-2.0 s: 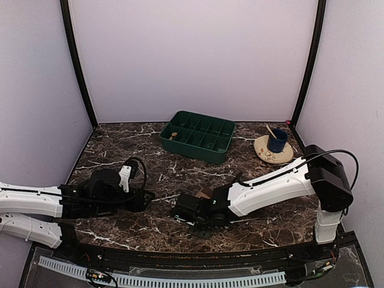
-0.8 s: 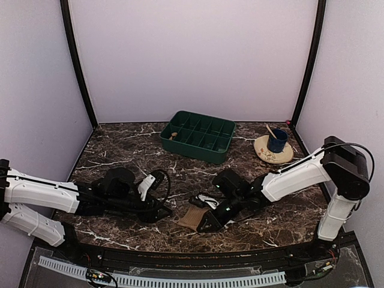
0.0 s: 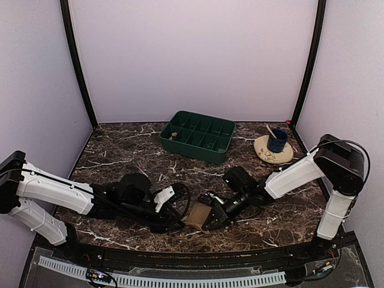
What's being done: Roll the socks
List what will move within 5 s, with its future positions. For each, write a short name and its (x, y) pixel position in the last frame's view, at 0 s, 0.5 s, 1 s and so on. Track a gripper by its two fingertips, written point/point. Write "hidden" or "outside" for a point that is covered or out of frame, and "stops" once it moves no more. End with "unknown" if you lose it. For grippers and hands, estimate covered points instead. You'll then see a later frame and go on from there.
robot's left gripper: (180, 217)/(184, 226) (191, 220)/(193, 227) (197, 227)/(198, 233) (197, 227)/(199, 233) (197, 224)/(199, 230) (199, 224)/(200, 229) (199, 222)/(200, 224) stops
robot's right gripper: (203, 229)/(204, 229) (205, 230)/(205, 230) (206, 229)/(207, 229) (207, 229)/(207, 230) (207, 229)/(208, 229) (207, 229)/(208, 229) (205, 227)/(208, 228) (207, 221)/(211, 222) (215, 215)/(220, 216) (220, 213)/(226, 210) (214, 230)/(220, 220)

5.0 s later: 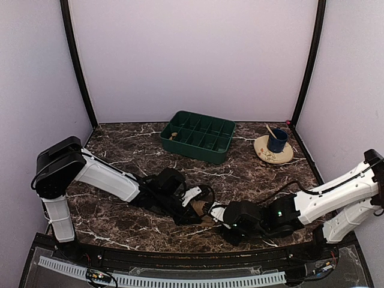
brown sock: (202, 213) (202, 213) (201, 212) (201, 212) (199, 211) (196, 211) (195, 214) (193, 217) (192, 226) (194, 228) (196, 228)
robot's left gripper: (200, 222)/(200, 222) (199, 223)/(199, 223) (199, 223)/(199, 223) (198, 223)/(198, 223) (197, 224)/(197, 224) (190, 220)/(191, 221) (178, 219)/(181, 221) (172, 208)/(176, 212) (179, 219)/(181, 225) (187, 235)/(188, 242) (191, 234)/(192, 241)
robot's right gripper: (214, 230)/(220, 220) (208, 238)/(212, 223) (207, 230)/(210, 216) (207, 229)/(209, 218) (205, 227)/(205, 223) (202, 224)/(202, 222) (201, 222)/(201, 222) (199, 229)/(200, 229) (199, 238)/(199, 238) stops

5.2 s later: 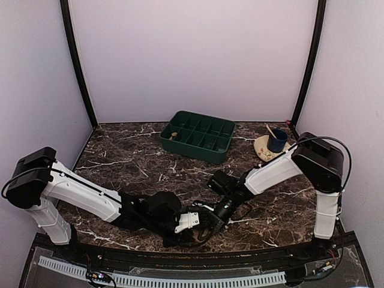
brown sock: (197, 228) (198, 228) (200, 227) (202, 226) (202, 225) (201, 225) stops
robot's left gripper: (193, 236)/(193, 241) (195, 239)/(195, 240) (198, 239)/(198, 240) (200, 235)/(200, 236) (199, 233)/(199, 234) (199, 233)/(199, 233) (195, 231)/(195, 231) stops
robot's right gripper: (200, 239)/(200, 239) (201, 240)/(202, 240) (203, 236)/(205, 235) (209, 228)/(212, 228) (217, 219)/(221, 218) (222, 211)/(227, 207) (211, 233)/(217, 222) (202, 240)/(205, 227) (202, 241)/(204, 229) (201, 237)/(202, 230) (202, 235)/(202, 232)

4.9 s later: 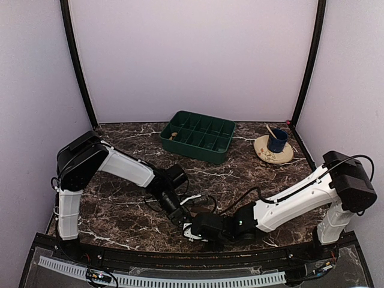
robot's left gripper: (193, 231)/(193, 232) (185, 223)/(187, 224) (180, 212)/(183, 214) (181, 207)/(184, 211) (181, 217)/(184, 223) (186, 228)/(188, 236) (189, 228)/(190, 236) (190, 232)/(190, 240) (192, 228)/(193, 236) (193, 229)/(193, 237) (194, 232)/(194, 238)

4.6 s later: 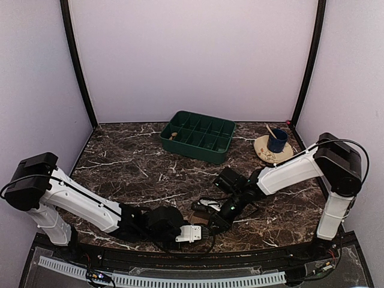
robot's left gripper: (193, 229)/(193, 238) (194, 232)/(194, 238) (195, 235)/(195, 236) (200, 236)/(200, 237) (201, 235)/(201, 236) (200, 233)/(200, 233) (199, 232)/(199, 232) (199, 232)/(199, 232) (198, 232)/(198, 232) (197, 230)/(197, 231) (188, 222)/(190, 225)
robot's right gripper: (206, 236)/(206, 235) (206, 236)/(207, 236) (207, 237)/(208, 236) (214, 233)/(216, 231) (222, 224)/(225, 222) (230, 218)/(234, 214) (214, 231)/(218, 224) (208, 236)/(212, 226) (209, 234)/(211, 226) (208, 231)/(208, 229) (204, 232)/(205, 231)

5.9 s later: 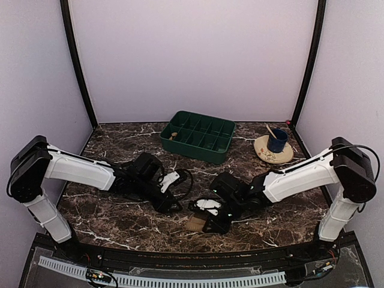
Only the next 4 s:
brown sock: (197, 223) (197, 225) (196, 226) (197, 227) (198, 228) (199, 228) (201, 228) (204, 228) (206, 227)
robot's left gripper: (177, 203)/(182, 210) (178, 212)/(183, 222) (188, 222)/(190, 235) (192, 226)/(193, 239) (192, 231)/(193, 241) (194, 236)/(194, 238) (197, 236)/(198, 238) stops
robot's right gripper: (204, 231)/(205, 230) (203, 234)/(204, 233) (203, 236)/(204, 236) (204, 237)/(204, 236) (204, 237)/(204, 237) (205, 238)/(206, 237) (209, 236)/(211, 234) (213, 232)/(216, 230) (219, 226)/(222, 225)

